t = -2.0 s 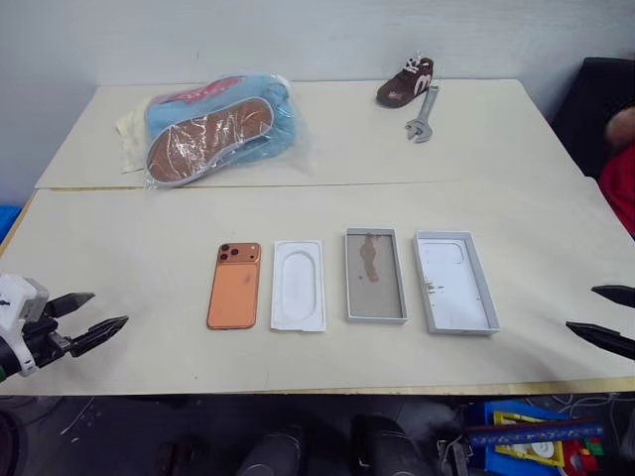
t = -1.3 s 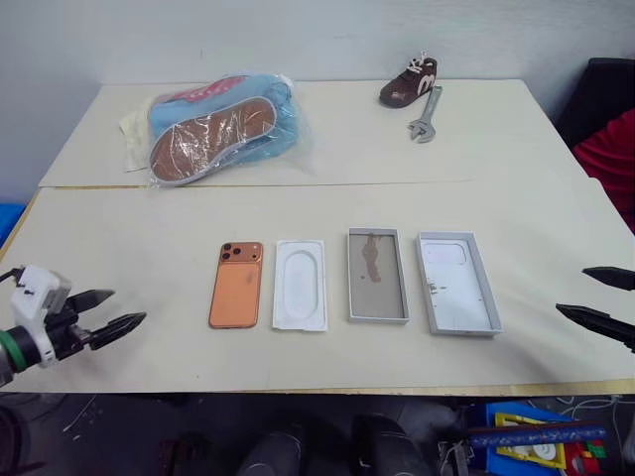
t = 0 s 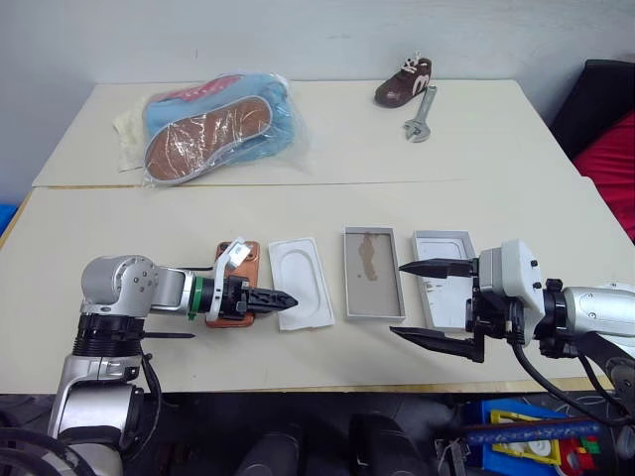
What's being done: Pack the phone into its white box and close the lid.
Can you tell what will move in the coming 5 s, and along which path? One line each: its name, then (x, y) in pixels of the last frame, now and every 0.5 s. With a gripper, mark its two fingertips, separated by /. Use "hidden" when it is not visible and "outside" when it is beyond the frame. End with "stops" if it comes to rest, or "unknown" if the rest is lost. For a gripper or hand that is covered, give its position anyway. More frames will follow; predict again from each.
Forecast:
white insert tray: (301, 284) (309, 276) (276, 279) (297, 275) (346, 280) (365, 288) (365, 291) (361, 291) (359, 292) (359, 295) (362, 298)
box base with brown interior: (373, 274) (376, 275) (365, 277) (361, 293) (364, 293) (368, 293) (366, 293) (361, 293) (359, 293) (359, 296) (362, 299)
white box lid with phone picture: (452, 282) (455, 283) (444, 279) (445, 279) (450, 280) (454, 281) (450, 280) (443, 278) (439, 278) (441, 280) (446, 282)
left gripper: (298, 302)/(294, 304) (290, 290)/(287, 293) (256, 294)/(253, 297) (277, 290)/(273, 293) (325, 291)/(322, 293) (345, 297)/(341, 298) (330, 292)/(324, 307) (292, 285)/(295, 319) (259, 288)/(262, 322) (247, 293)/(242, 310) (242, 296)/(232, 300)
right gripper: (399, 268)/(389, 328) (388, 287)/(381, 341) (360, 309)/(357, 336) (361, 332)/(358, 345) (423, 307)/(417, 357) (433, 294)/(418, 349) (407, 293)/(395, 331) (371, 290)/(367, 303) (338, 290)/(338, 293) (294, 294)/(293, 297) (265, 293)/(264, 296)

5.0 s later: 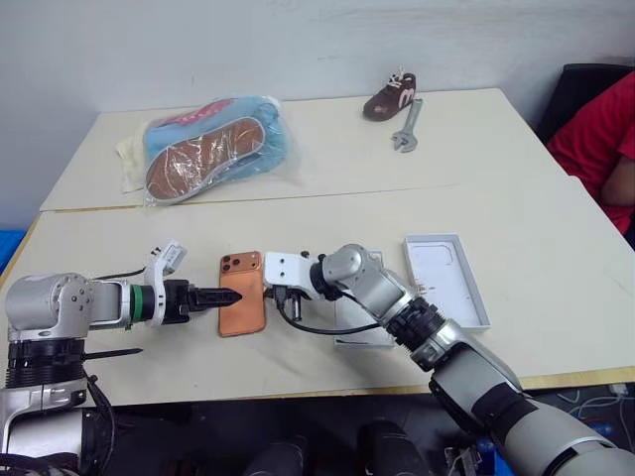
orange phone: (241, 294) (274, 289) (306, 285) (351, 284) (353, 285) (356, 288) (360, 291) (360, 291) (365, 292) (350, 290) (344, 290)
white insert tray: (362, 298) (363, 297) (363, 295) (359, 294) (363, 293) (365, 293) (362, 293) (360, 293) (364, 294) (350, 291) (344, 291)
box base with brown interior: (362, 299) (363, 298) (363, 297) (359, 296) (364, 295) (365, 294) (362, 294) (360, 294) (364, 295) (351, 292) (344, 292)
white box lid with phone picture: (446, 282) (446, 281) (446, 281) (440, 278) (448, 280) (452, 281) (449, 280) (446, 280) (452, 282) (416, 266) (307, 260)
left gripper: (242, 296)/(232, 300) (281, 299)/(272, 303) (321, 302)/(312, 305) (370, 306)/(362, 308) (382, 302)/(370, 308) (392, 309)/(376, 313) (372, 319)/(362, 325) (319, 313)/(330, 340) (292, 260)/(290, 308) (287, 261)/(287, 308) (252, 259)/(259, 296)
right gripper: (265, 293)/(264, 296) (316, 284)/(312, 300) (368, 276)/(360, 304) (419, 265)/(402, 310) (426, 259)/(403, 302) (430, 256)/(403, 296) (431, 259)/(403, 296) (436, 262)/(406, 296) (421, 285)/(399, 290) (399, 271)/(393, 268) (300, 260)/(295, 255)

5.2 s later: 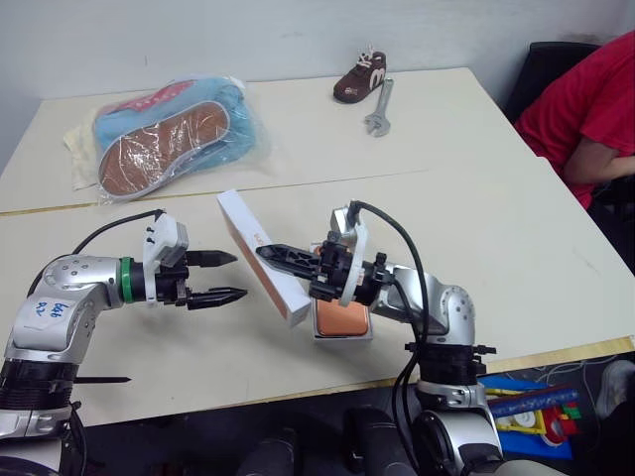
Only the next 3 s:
box base with brown interior: (341, 292) (346, 292) (350, 292) (357, 294) (366, 294) (369, 293) (371, 292)
white box lid with phone picture: (264, 258) (282, 270) (318, 278) (358, 288) (367, 288) (370, 288) (372, 288)
left gripper: (238, 258)/(248, 292) (267, 265)/(270, 278) (309, 269)/(309, 272) (332, 272)/(331, 275) (339, 281)/(338, 284) (355, 282)/(354, 285) (365, 283)/(363, 286)
right gripper: (261, 256)/(256, 250) (290, 277)/(285, 270) (343, 295)/(336, 295) (379, 320)/(374, 330) (367, 338)/(367, 341) (366, 320)/(366, 323) (366, 308)/(365, 311)

